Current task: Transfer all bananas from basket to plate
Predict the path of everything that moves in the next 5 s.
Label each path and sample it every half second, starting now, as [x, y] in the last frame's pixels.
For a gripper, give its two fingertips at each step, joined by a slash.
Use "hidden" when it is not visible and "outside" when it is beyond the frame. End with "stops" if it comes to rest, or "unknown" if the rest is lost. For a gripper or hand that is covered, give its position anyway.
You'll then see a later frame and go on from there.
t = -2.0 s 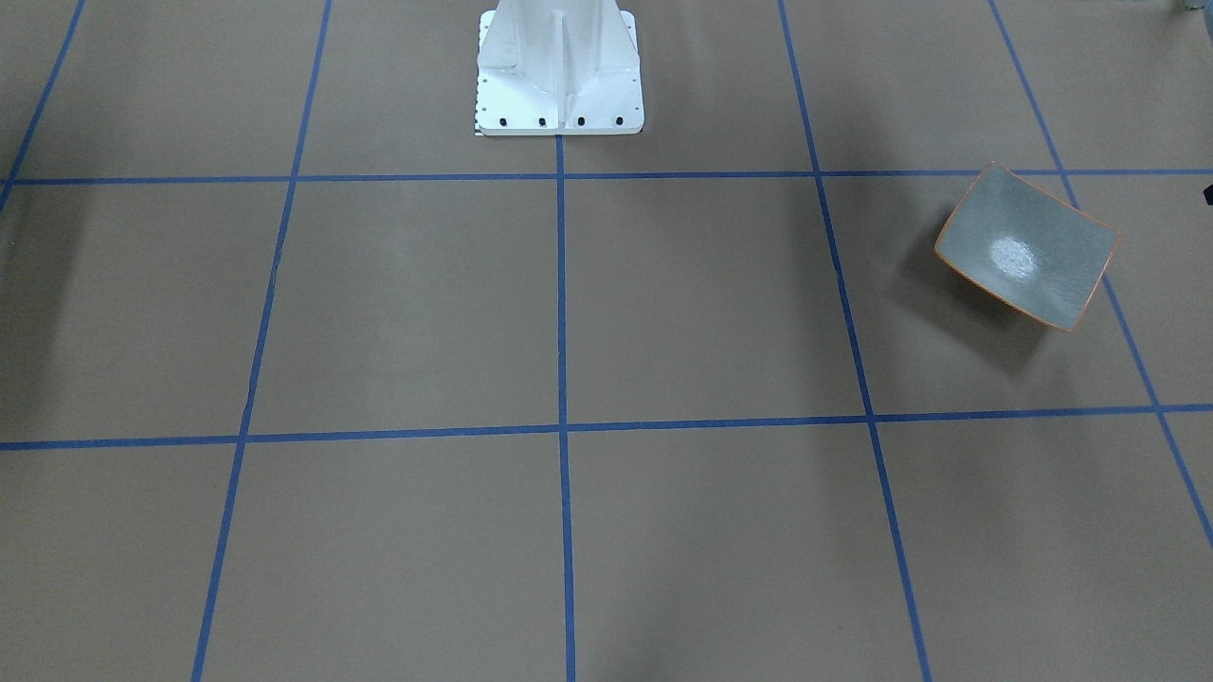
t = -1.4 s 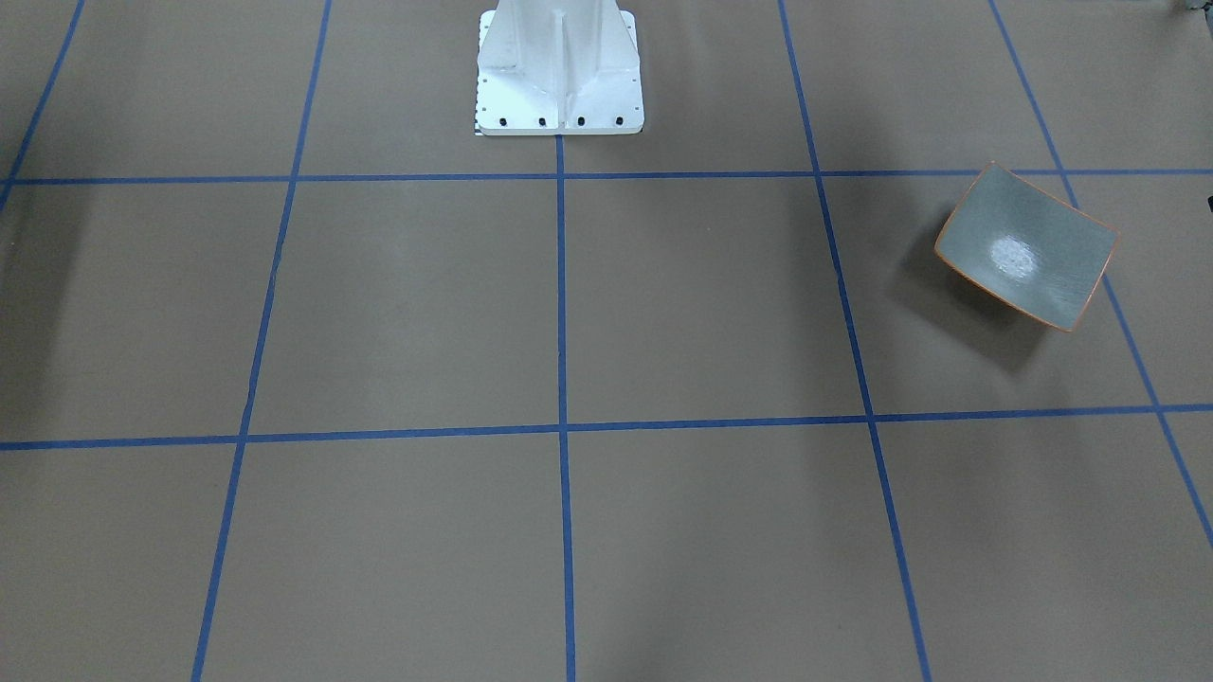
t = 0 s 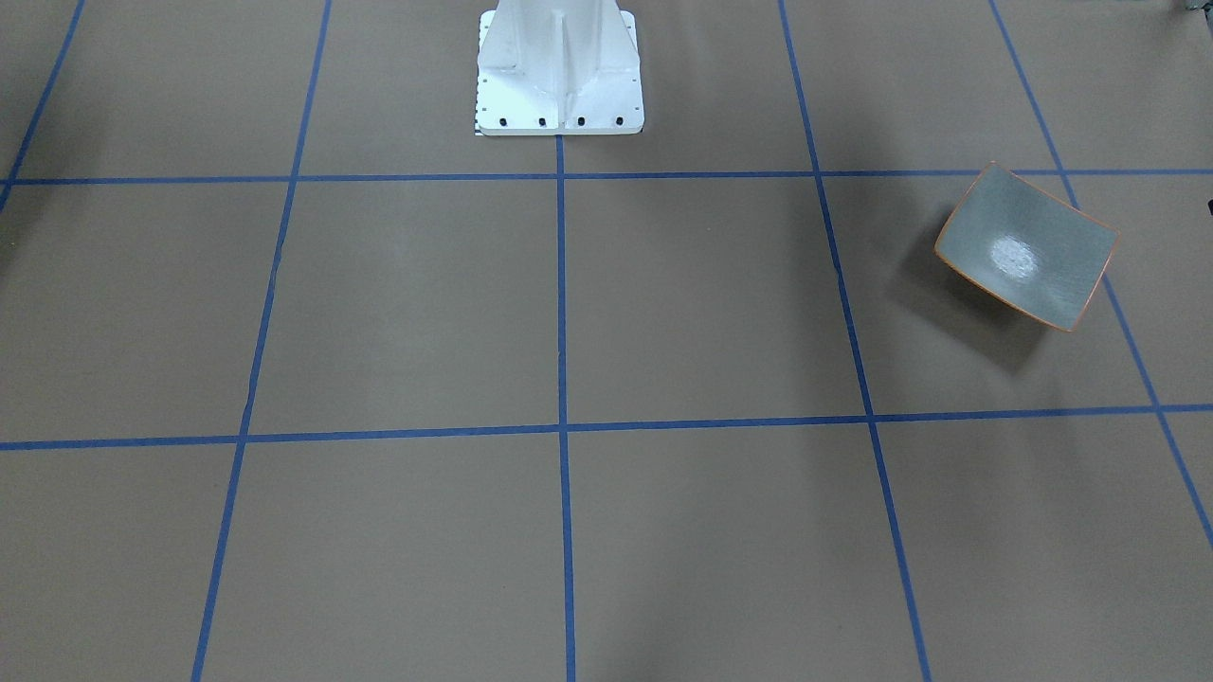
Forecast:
small yellow banana: hidden hidden hidden hidden hidden hidden [25, 457] [134, 413] [278, 356] [422, 299] [514, 252]
robot's left gripper: outside/[1211, 210] outside/[1211, 210] outside/[1211, 209] outside/[1211, 210] outside outside [1115, 374]/[1037, 328] [868, 343]/[805, 289] [733, 304]/[670, 249] [638, 273]/[574, 223] [601, 260]/[540, 219]
robot's right gripper: outside outside outside outside outside outside [14, 451]/outside [150, 404]/[117, 415] [325, 345]/[294, 357] [455, 279]/[425, 295] [541, 216]/[512, 236]

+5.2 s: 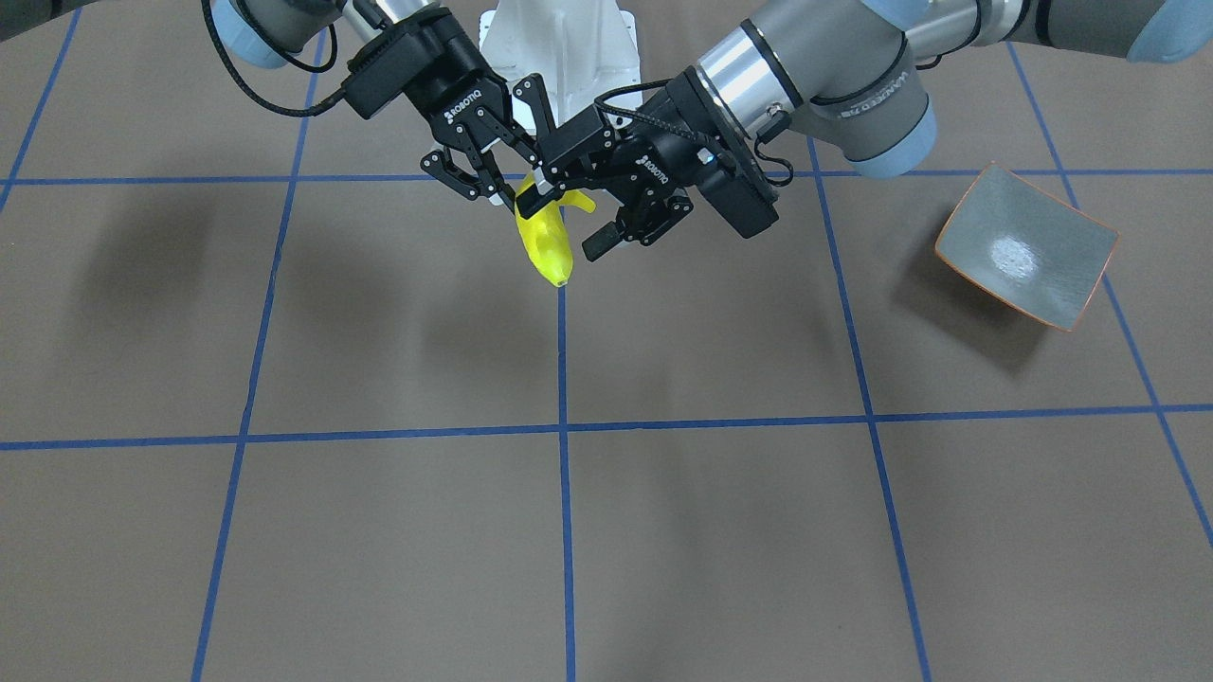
small yellow banana: [546, 231] [547, 227] [558, 220] [592, 209] [629, 199] [774, 207] [919, 217] [972, 229] [997, 240] [1013, 247] [1020, 248]
robot's left gripper: [587, 253]/[526, 211] [563, 238]/[512, 200] [547, 234]/[521, 215] [548, 233]/[524, 214] [620, 222]/[598, 204] [776, 227]/[755, 212] [935, 236]/[912, 224] [1005, 272]/[980, 261] [1018, 285]/[989, 271] [1048, 292]/[986, 258] [1070, 296]/[1006, 254]
robot's right gripper: [561, 202]/[531, 223] [567, 194]/[538, 216] [569, 184]/[540, 207] [568, 144]/[508, 196] [465, 217]/[397, 260] [248, 331]/[177, 353] [6, 379]/outside outside outside outside outside

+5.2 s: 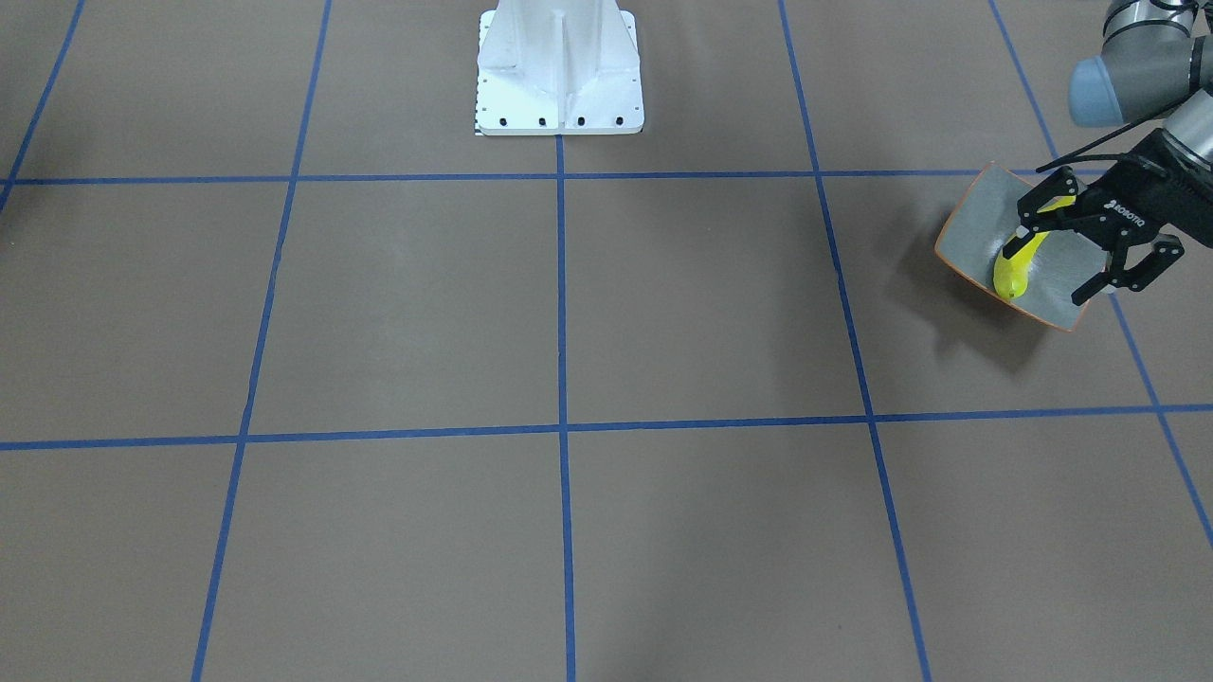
robot's left gripper: [1070, 299]/[1006, 256] [1071, 299]/[1006, 256] [1075, 294]/[1010, 251] [1076, 294]/[1011, 251] [1077, 294]/[1011, 251] [1080, 294]/[1014, 251] [1080, 294]/[1014, 251] [1080, 295]/[1014, 253] [1076, 298]/[1011, 255] [1057, 318]/[990, 273] [966, 310]/[901, 257]

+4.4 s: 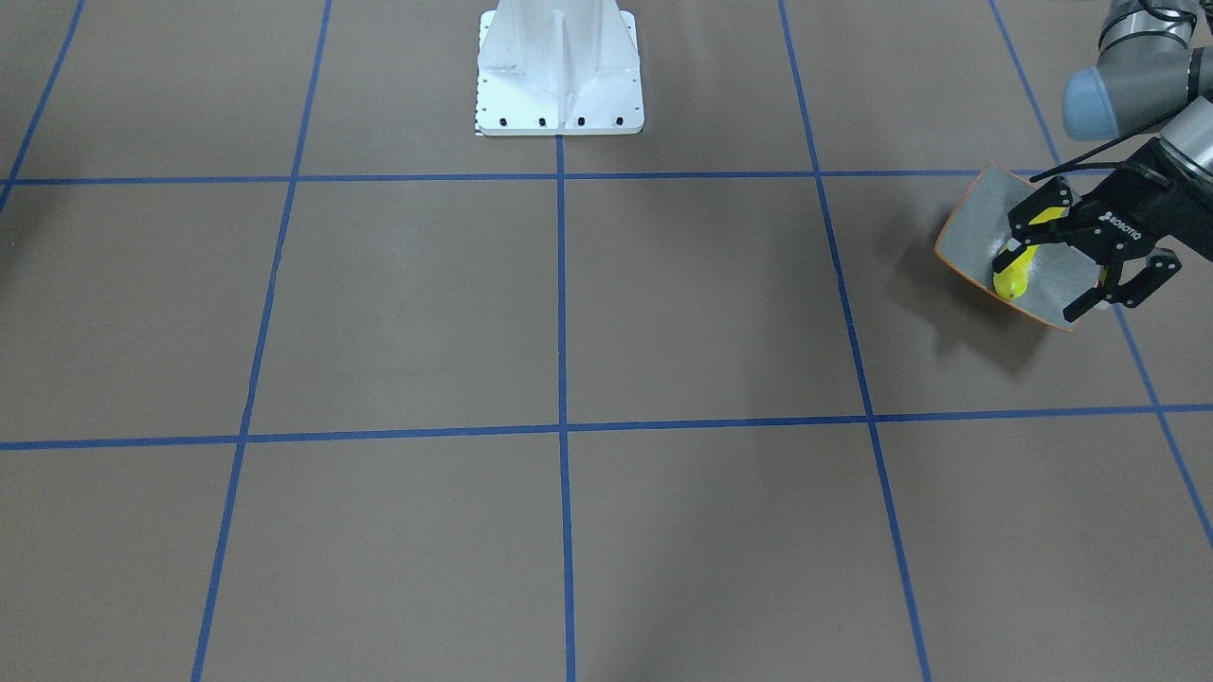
curved yellow banana: hidden hidden hidden [165, 350] [308, 297] [470, 224] [512, 202] [536, 200] [606, 223] [675, 246] [792, 249]
robot's left gripper: [1063, 313]/[997, 269] [995, 317]/[929, 267] [836, 270]/[775, 209] [657, 235]/[595, 170] [609, 219]/[548, 153] [593, 201]/[533, 134] [588, 197]/[529, 129] [560, 178]/[519, 129] [553, 171]/[529, 143] [657, 207]/[634, 185] [836, 216]/[812, 197]
robot's right gripper: outside outside outside [174, 373]/[163, 375] [363, 281]/[344, 288] [488, 231]/[463, 239] [521, 208]/[496, 218] [533, 200]/[507, 211] [519, 203]/[467, 228] [347, 287]/[284, 295] [159, 358]/[82, 354]

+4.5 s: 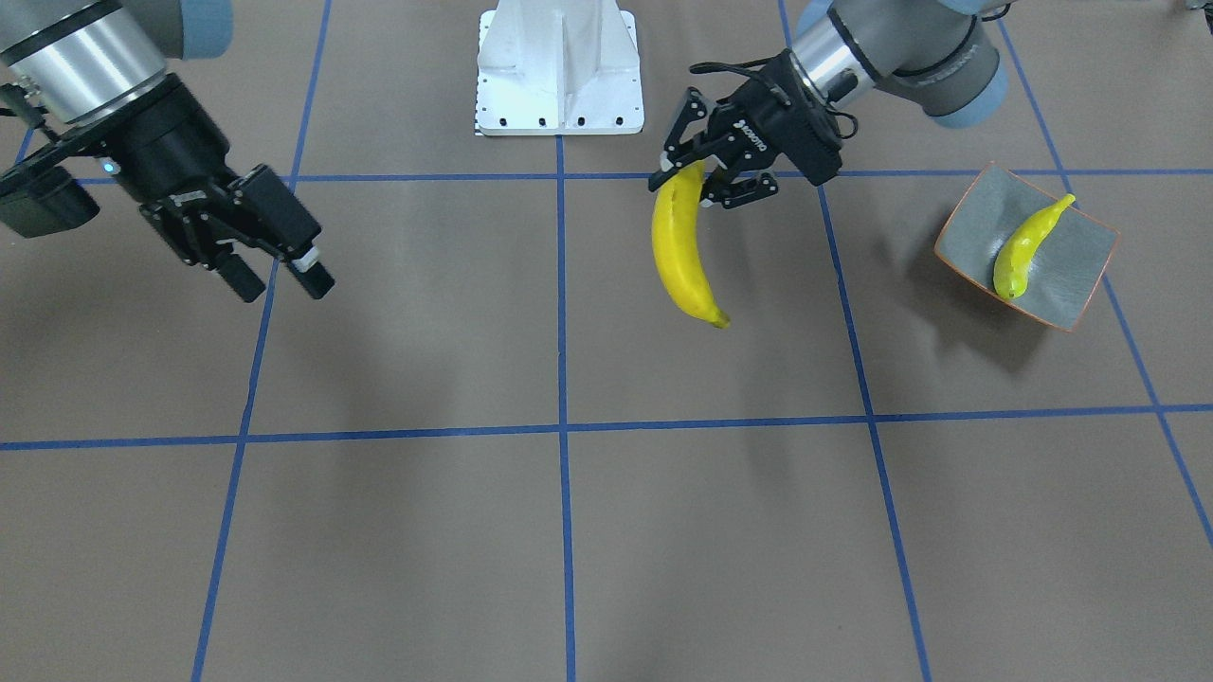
small yellow banana: [1024, 248] [1024, 248] [1024, 248] [1026, 248] [1040, 250] [1054, 251] stops
curved yellow banana: [680, 248] [801, 250] [922, 251] [1023, 251] [1020, 246] stops
robot's left gripper: [670, 209]/[647, 187] [849, 217]/[825, 198] [980, 216]/[955, 200] [1039, 237]/[1016, 221] [1050, 245]/[1008, 213] [1053, 242]/[999, 197] [1032, 264]/[974, 214] stops
robot's right gripper: [331, 294]/[268, 301] [144, 362]/[66, 358] outside outside outside outside outside outside outside outside outside

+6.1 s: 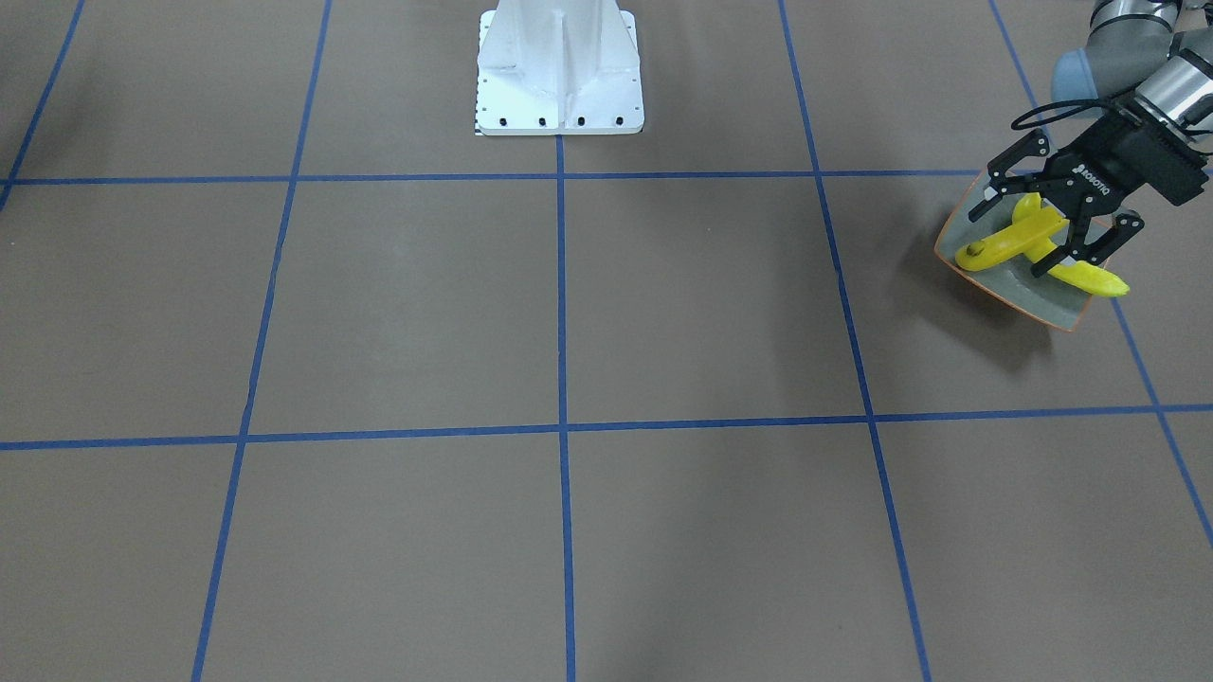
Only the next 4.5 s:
thick yellow banana: hidden hidden hidden hidden hidden [37, 391] [233, 341] [406, 296] [475, 267] [545, 238]
robot's left gripper: [1029, 271]/[971, 221] [1029, 272]/[970, 221] [1023, 276]/[965, 225] [977, 291]/[919, 235] [823, 269]/[772, 207] [655, 229]/[603, 163] [589, 207]/[535, 138] [577, 205]/[525, 140] [582, 230]/[532, 175] [575, 231]/[526, 179]
robot's right gripper: outside outside outside outside outside [47, 306]/[27, 315] [264, 256]/[243, 269] [427, 216]/[403, 233] [515, 191]/[491, 209] [558, 170]/[533, 189]

